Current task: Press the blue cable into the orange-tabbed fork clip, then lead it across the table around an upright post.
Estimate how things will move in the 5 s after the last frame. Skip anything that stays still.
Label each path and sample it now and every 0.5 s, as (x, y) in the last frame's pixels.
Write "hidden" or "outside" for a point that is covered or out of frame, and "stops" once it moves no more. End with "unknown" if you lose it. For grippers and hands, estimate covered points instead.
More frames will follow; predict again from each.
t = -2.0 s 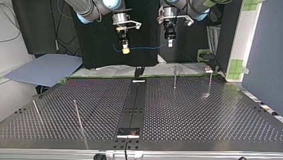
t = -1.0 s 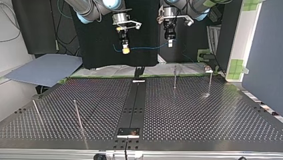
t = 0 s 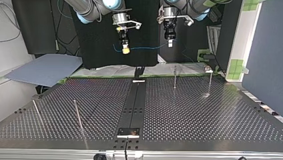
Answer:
blue cable: (158, 47) (158, 47) (158, 47) (158, 47) (158, 47) (159, 43) (162, 42) (164, 41) (163, 43) (163, 46) (163, 50)
robot's left gripper: (170, 46) (170, 46) (170, 46) (170, 46) (170, 46) (171, 41) (171, 41) (171, 41) (171, 44) (179, 45) (181, 49)
robot's right gripper: (127, 51) (127, 51) (126, 51) (127, 51) (126, 51) (126, 51) (128, 50) (134, 40) (131, 42) (132, 49) (136, 52)

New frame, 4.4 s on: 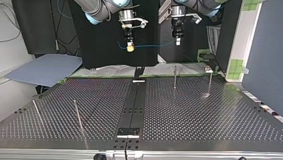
blue cable: (163, 46) (163, 49) (163, 53) (162, 57) (164, 62) (164, 65) (164, 67) (164, 67) (165, 68) (163, 71) (163, 72)
robot's left gripper: (178, 44) (181, 48) (180, 54) (181, 57) (186, 63) (188, 66) (187, 66) (187, 68) (188, 72) (187, 76) (186, 81)
robot's right gripper: (131, 48) (136, 51) (138, 56) (136, 58) (136, 63) (137, 68) (137, 68) (137, 69) (137, 69) (135, 72) (130, 75)

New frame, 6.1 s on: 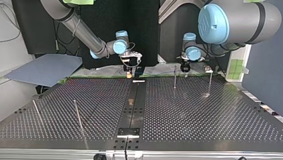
robot's left gripper: (185, 74) (185, 73) (183, 63) (180, 60) (178, 65) (178, 65) (178, 65) (171, 68) (167, 67) (169, 72) (168, 74)

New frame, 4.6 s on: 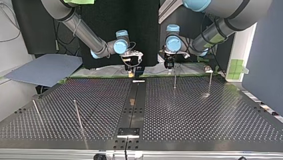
blue cable: (162, 72) (162, 72) (161, 72) (161, 72) (161, 72) (161, 72) (161, 74) (161, 77) (160, 85) (159, 94) (154, 103)
robot's left gripper: (169, 72) (168, 74) (168, 73) (167, 74) (167, 74) (167, 74) (163, 76) (163, 79) (163, 87) (165, 97) (167, 111)
robot's right gripper: (131, 74) (132, 74) (132, 74) (132, 74) (132, 74) (132, 74) (131, 77) (129, 83) (126, 90) (119, 97) (105, 107)

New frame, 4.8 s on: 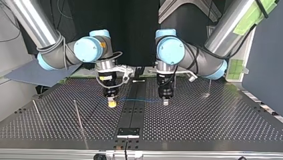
blue cable: (158, 100) (147, 107) (135, 114) (123, 114) (117, 112) (115, 111) (112, 112) (112, 111) (113, 109) stops
robot's left gripper: (166, 105) (166, 115) (150, 119) (132, 120) (116, 118) (106, 115) (100, 121) (95, 125) (97, 119) (105, 117) (107, 114)
robot's right gripper: (113, 102) (92, 112) (69, 115) (47, 116) (38, 116) (34, 115) (30, 115) (30, 113) (39, 111) (51, 105) (64, 95)

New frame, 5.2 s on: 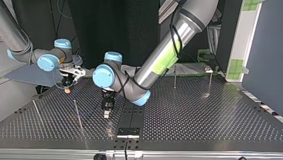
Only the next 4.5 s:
blue cable: (112, 107) (108, 109) (107, 110) (105, 111) (105, 111) (104, 110) (104, 110) (105, 107) (105, 105) (105, 104)
robot's left gripper: (107, 114) (109, 114) (111, 114) (113, 114) (114, 114) (115, 115) (116, 114) (118, 109) (117, 103) (119, 103)
robot's right gripper: (70, 88) (75, 74) (74, 69) (71, 66) (69, 62) (68, 64) (68, 65) stops

